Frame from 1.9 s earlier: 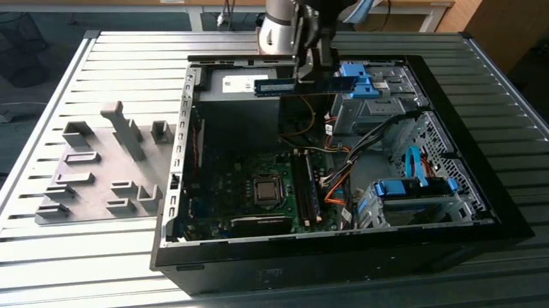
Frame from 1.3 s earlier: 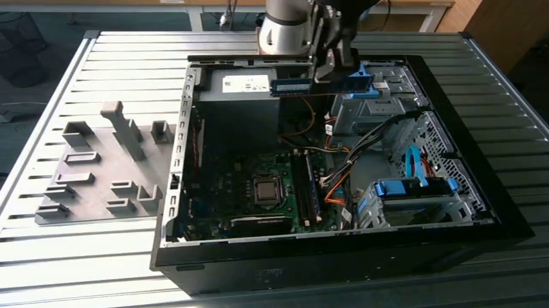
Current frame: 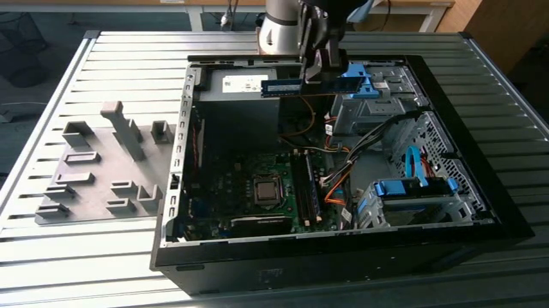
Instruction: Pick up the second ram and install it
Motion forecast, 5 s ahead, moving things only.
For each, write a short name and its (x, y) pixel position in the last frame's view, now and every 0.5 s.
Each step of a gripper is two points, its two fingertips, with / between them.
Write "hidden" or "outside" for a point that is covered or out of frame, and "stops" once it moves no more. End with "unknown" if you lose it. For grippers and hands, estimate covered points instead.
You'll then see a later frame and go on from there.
gripper: (306, 97)/(306, 99) (305, 97)/(305, 99) (304, 97)/(304, 99) (302, 97)/(303, 99) (301, 97)/(302, 99) (301, 97)/(301, 99) (300, 97)/(300, 99) (298, 97)/(299, 100) stops

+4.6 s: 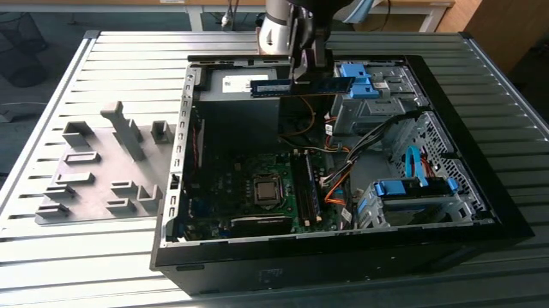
blue RAM stick: (302, 87) (301, 87) (300, 87) (299, 87) (298, 87) (297, 87) (296, 87) (295, 87) (292, 87) stops
gripper: (295, 97)/(296, 100) (294, 97)/(295, 100) (293, 97)/(294, 100) (292, 97)/(293, 100) (292, 97)/(292, 100) (290, 97)/(290, 100) (289, 98)/(290, 100) (288, 98)/(289, 100) (286, 98)/(286, 100) stops

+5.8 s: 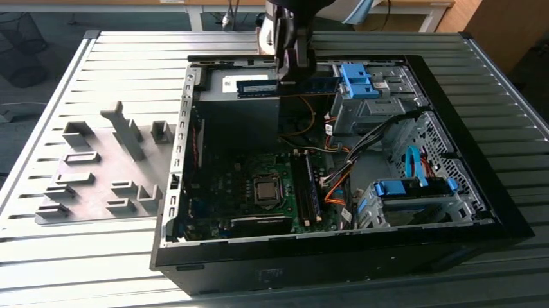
blue RAM stick: (288, 87) (285, 87) (283, 87) (282, 87) (281, 87) (280, 87) (279, 87) (277, 87) (276, 87) stops
gripper: (282, 98)/(282, 100) (278, 98)/(279, 101) (278, 98)/(278, 101) (275, 98)/(275, 101) (274, 98)/(274, 101) (273, 98)/(273, 101) (271, 98)/(272, 101) (271, 98)/(271, 101) stops

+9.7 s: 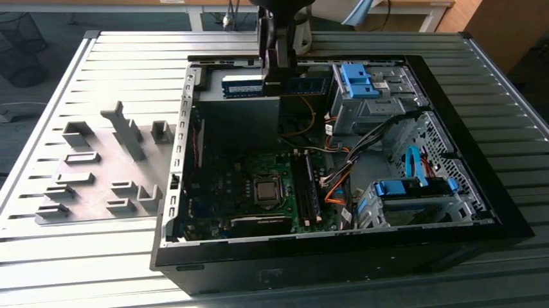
blue RAM stick: (274, 87) (279, 87) (280, 87) (280, 87) (284, 87) (287, 87) (290, 87) (293, 87) stops
gripper: (268, 99)/(268, 101) (268, 99)/(269, 101) (274, 98)/(275, 101) (274, 98)/(275, 101) (277, 98)/(277, 101) (278, 98)/(279, 101) (283, 98)/(284, 100) (287, 98)/(287, 100) stops

